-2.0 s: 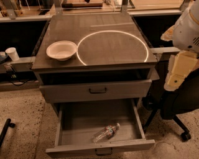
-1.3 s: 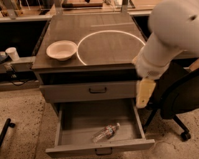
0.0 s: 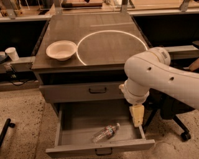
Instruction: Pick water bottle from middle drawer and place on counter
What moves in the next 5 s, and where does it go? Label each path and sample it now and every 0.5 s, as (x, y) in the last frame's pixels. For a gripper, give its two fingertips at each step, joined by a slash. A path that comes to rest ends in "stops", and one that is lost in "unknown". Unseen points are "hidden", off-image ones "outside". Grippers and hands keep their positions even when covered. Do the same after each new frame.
robot gripper with yellow fingers: (119, 87)/(137, 126) (115, 88)/(136, 126) (110, 89)/(135, 125) (106, 91)/(132, 122) (103, 93)/(133, 121) (99, 97)/(129, 119) (99, 100)/(128, 122) (100, 105)/(129, 126) (101, 109)/(128, 131) (100, 114)/(125, 135) (99, 115)/(124, 136)

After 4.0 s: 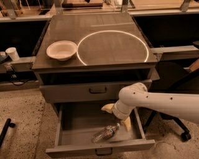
clear plastic water bottle: (106, 133) (106, 133) (106, 133) (106, 133) (106, 133) (103, 133) (102, 133) (104, 132) (106, 130) (107, 129) (111, 122)
robot gripper with yellow fingers: (101, 109)/(128, 131) (100, 114)/(125, 135) (99, 115)/(124, 136) (100, 116)/(122, 135) (102, 120)/(118, 134) (104, 125)/(113, 133) (104, 125)/(112, 133) (105, 124)/(113, 133) (107, 121)/(116, 130) (109, 120)/(117, 129) (113, 112)/(122, 123)

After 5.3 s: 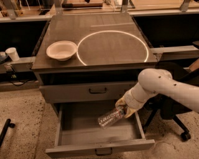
clear plastic water bottle: (113, 116) (114, 110) (115, 105) (118, 95) (122, 80) (115, 60) (109, 46) (108, 45) (107, 44) (108, 45) (108, 48)
robot gripper with yellow fingers: (116, 106)/(125, 117) (116, 99)/(126, 111) (118, 94)/(128, 106) (120, 83)/(132, 96) (123, 67)/(136, 81) (117, 48)/(130, 61) (113, 34)/(123, 48) (112, 35)/(121, 48) (112, 35)/(119, 48) (113, 37)/(119, 49) (112, 40)/(119, 52)

